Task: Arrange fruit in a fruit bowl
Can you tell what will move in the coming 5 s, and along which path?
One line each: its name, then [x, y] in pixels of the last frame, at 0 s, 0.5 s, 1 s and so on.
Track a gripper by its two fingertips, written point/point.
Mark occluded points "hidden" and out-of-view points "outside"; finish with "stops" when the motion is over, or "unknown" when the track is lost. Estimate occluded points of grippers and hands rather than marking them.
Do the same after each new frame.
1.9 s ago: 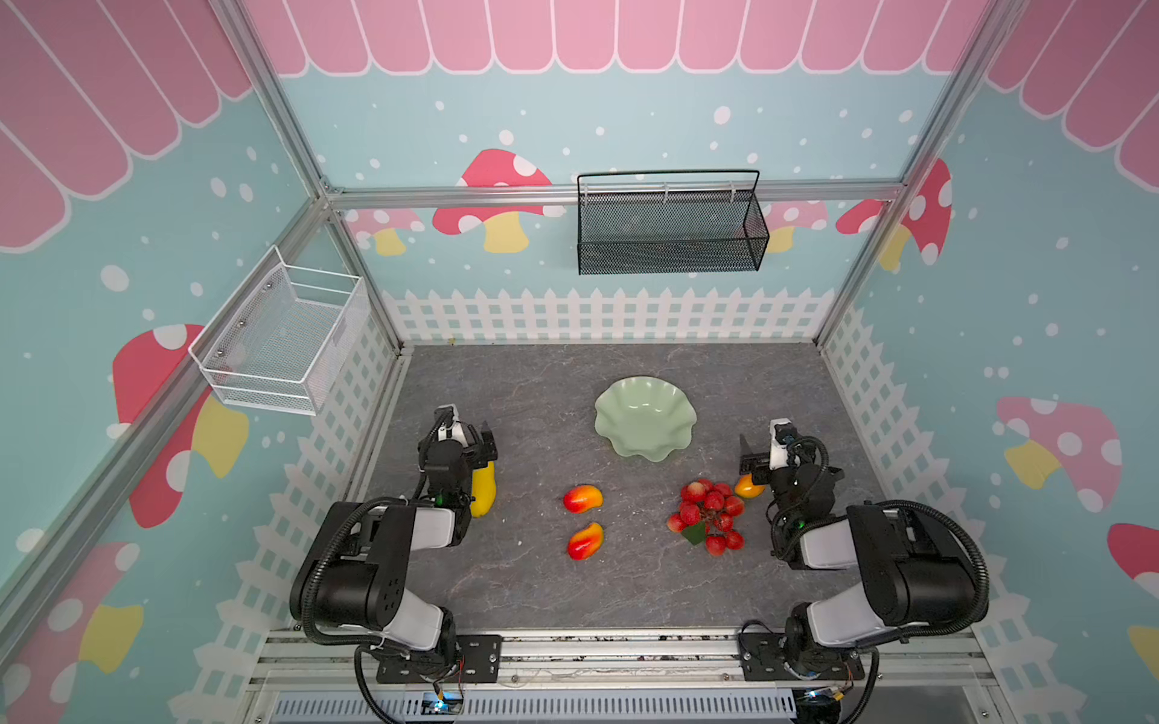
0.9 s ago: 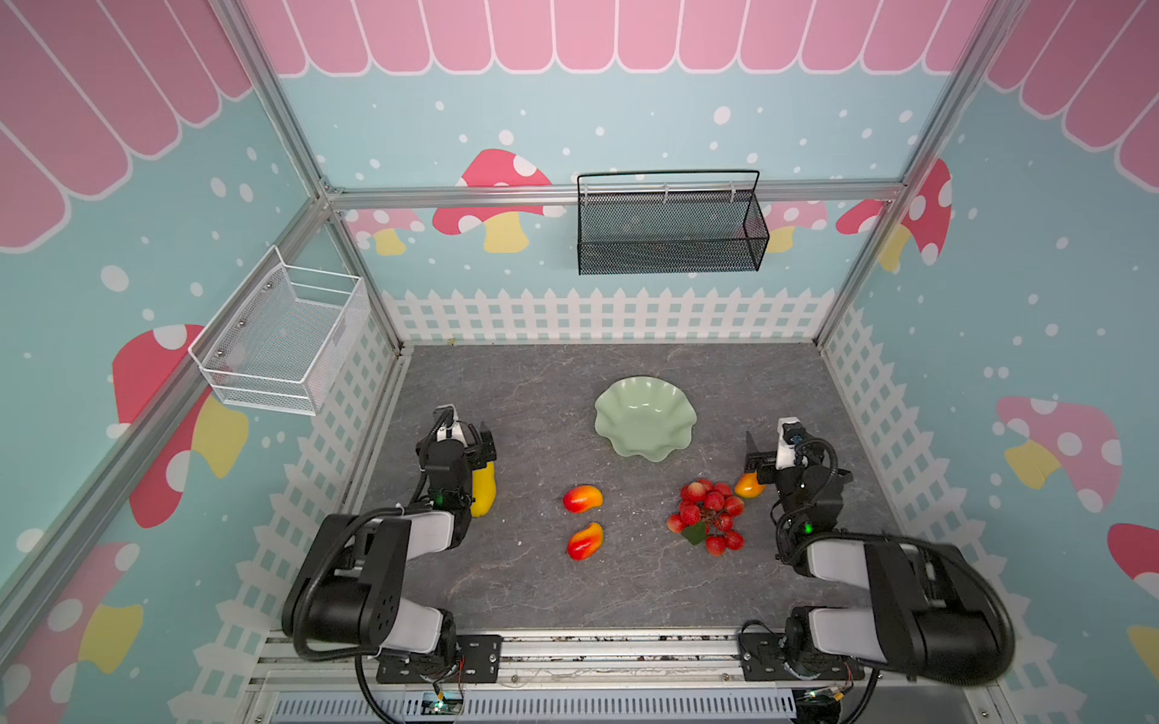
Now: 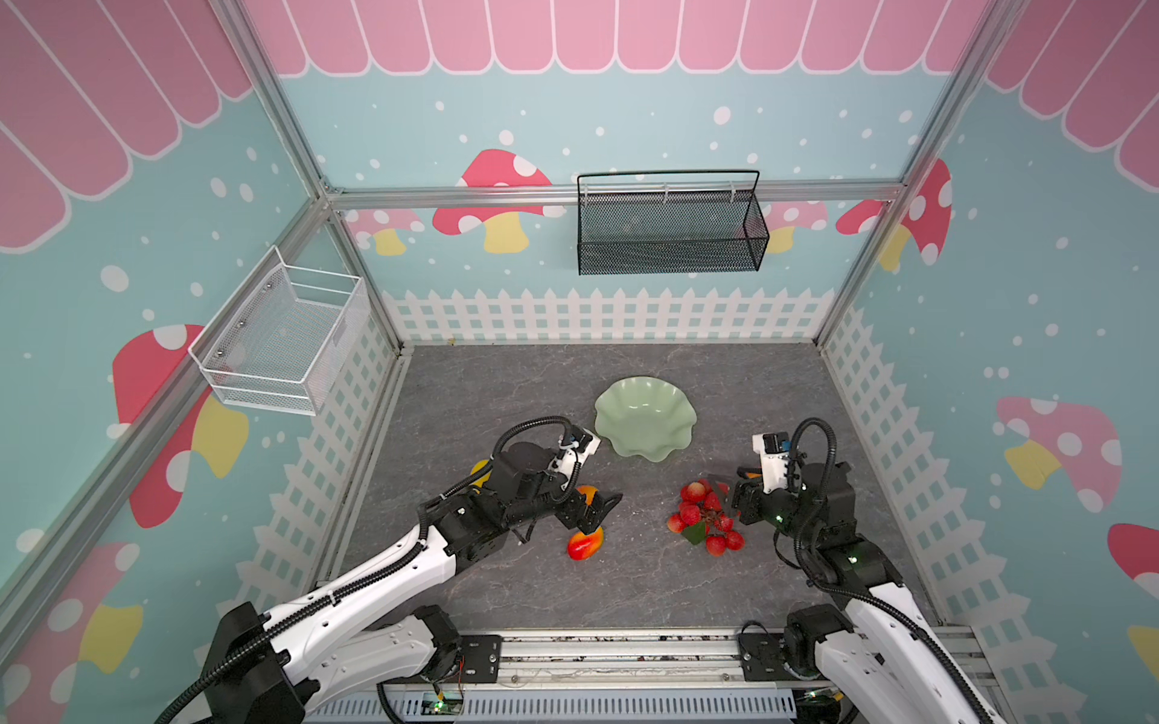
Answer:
red lychee bunch with leaf: [708, 516] [708, 516] [708, 516] [679, 476] [658, 448] [652, 438] [645, 427] stops
yellow oblong fruit: [482, 487] [482, 487] [482, 487] hidden hidden hidden hidden [482, 487] [482, 487] [492, 480] [546, 445]
robot's left gripper: [584, 464]/[620, 497] [583, 470]/[618, 502] [580, 468]/[616, 500] [563, 454]/[604, 483] [543, 427]/[591, 447] [533, 428]/[582, 445] [530, 430]/[579, 446] [464, 446]/[513, 438] [462, 484]/[495, 473] [472, 485]/[493, 478] [512, 448]/[530, 445]
robot's right gripper: [710, 476]/[738, 470] [691, 509]/[713, 507] [700, 510]/[712, 509] [698, 487]/[702, 486] [649, 390]/[653, 388] [648, 387]/[652, 385] [640, 396]/[652, 392] [620, 389]/[647, 370] [572, 489]/[593, 461] [574, 484]/[597, 456] [628, 456]/[654, 438]

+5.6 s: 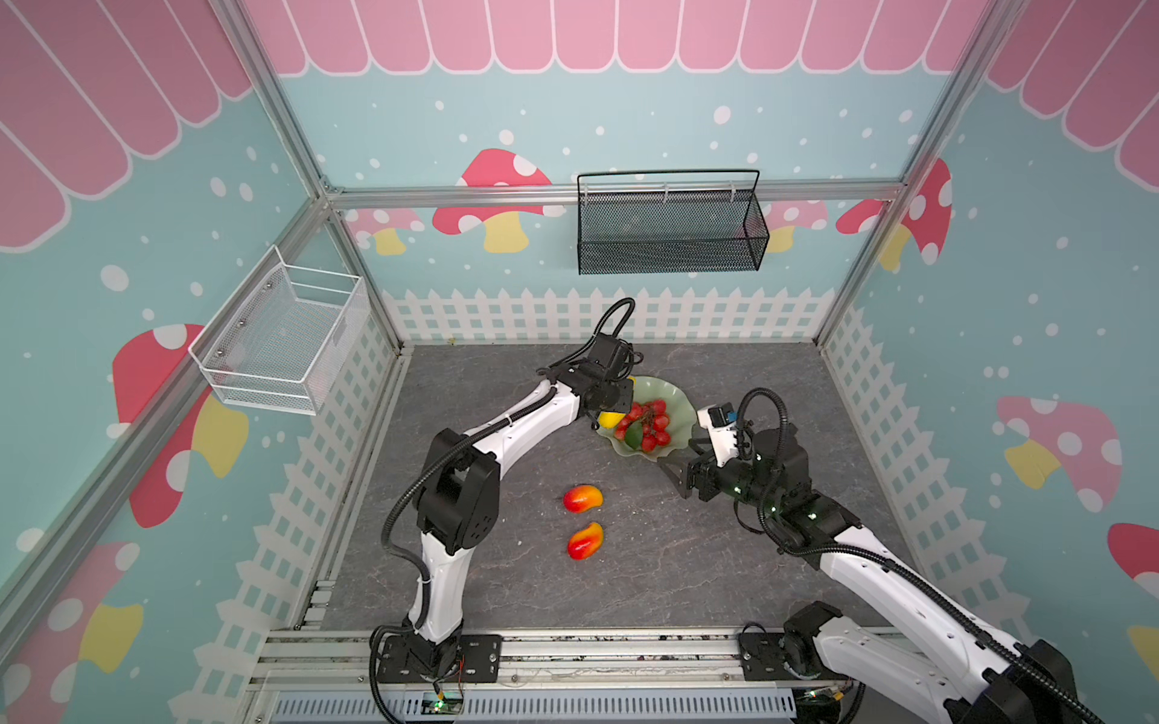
robot's left gripper: [610, 395]/[627, 397] [613, 396]/[629, 398] [607, 397]/[632, 400] [587, 395]/[623, 401] [555, 479]/[588, 497] [568, 488]/[596, 510] [571, 485]/[590, 500] [575, 460]/[592, 472] [646, 420]/[661, 433] [636, 425]/[651, 440] [631, 421]/[652, 444]
robot's right gripper: [659, 460]/[689, 444] [664, 465]/[695, 449] [667, 464]/[699, 450] [665, 466]/[697, 453] [655, 489]/[680, 469] [657, 494]/[681, 474] [658, 492]/[684, 473] [677, 475]/[709, 465] stops

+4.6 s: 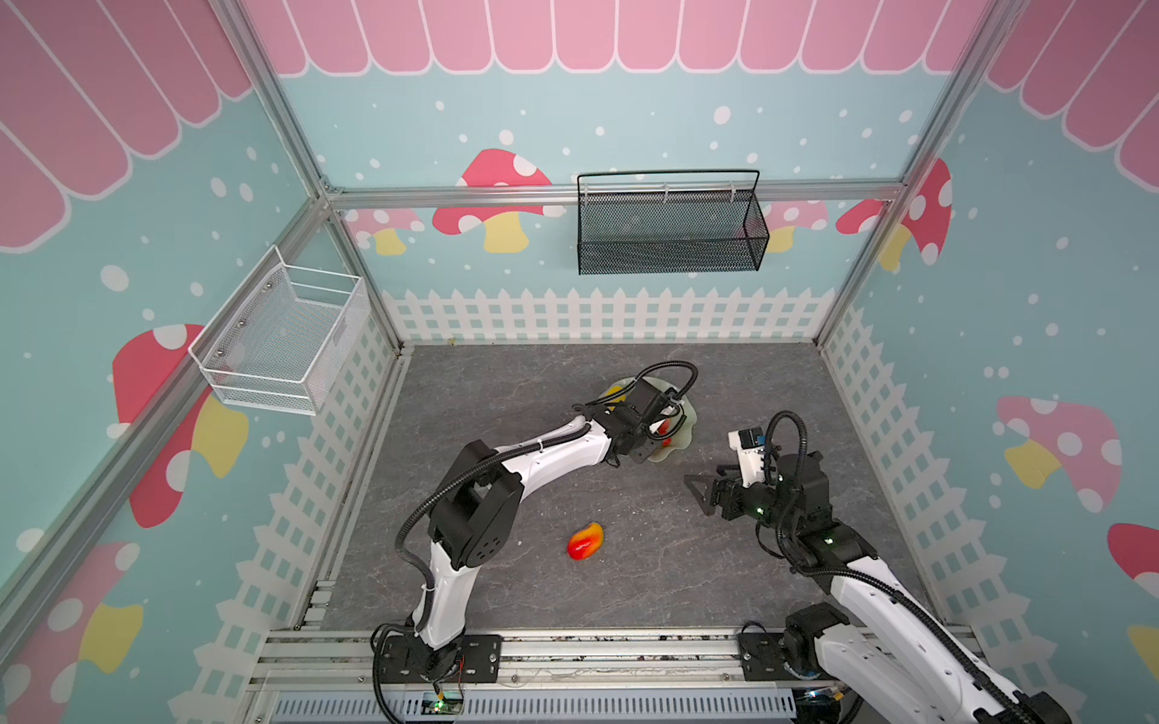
red-orange mango: [585, 541] [585, 541] [585, 541] [585, 541] [585, 541] [586, 538] [618, 498] [661, 449] hidden [668, 434] [668, 434]
robot's left gripper: [635, 425]/[649, 441] [631, 420]/[652, 444] [628, 406]/[653, 431] [591, 451]/[621, 474] [566, 525]/[595, 548] [575, 532]/[594, 547] [606, 499]/[623, 511] [672, 432]/[690, 444] [673, 419]/[689, 431] [662, 417]/[684, 433] [668, 405]/[697, 428]
robot's right gripper: [686, 478]/[717, 469] [686, 478]/[717, 469] [687, 478]/[718, 469] [681, 484]/[710, 474] [676, 506]/[701, 494] [674, 505]/[699, 494] [681, 496]/[707, 489] [689, 495]/[714, 491] [690, 493]/[716, 488] [700, 485]/[730, 488] [725, 471]/[763, 489]

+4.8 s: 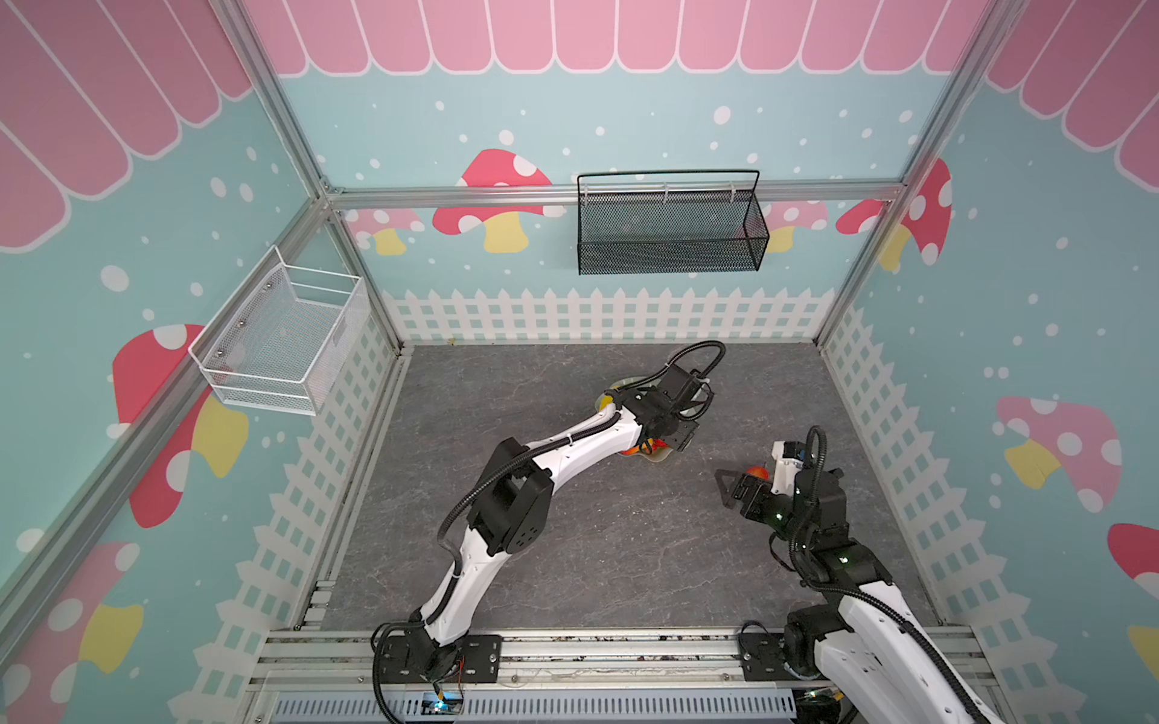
red-orange mango: [751, 483] [751, 483] [751, 483] [750, 477] [738, 445] [699, 407] [680, 393] [679, 401] [681, 410] stops
robot's left gripper: [663, 413]/[687, 432] [660, 412]/[696, 447] [637, 456]/[672, 491] [640, 452]/[675, 486] [601, 423]/[641, 440] [593, 419]/[634, 432] [584, 420]/[626, 431] [584, 420]/[626, 431] [579, 418]/[621, 430] [481, 426]/[531, 425] [426, 453]/[472, 440]
robot's right gripper: [718, 473]/[753, 485] [737, 477]/[776, 501] [742, 480]/[780, 502] [741, 478]/[764, 489] [725, 424]/[744, 428] [678, 379]/[693, 378] [671, 396]/[686, 394] [669, 398]/[689, 394] [669, 396]/[691, 391] [713, 385]/[757, 382] [763, 442]/[811, 451]

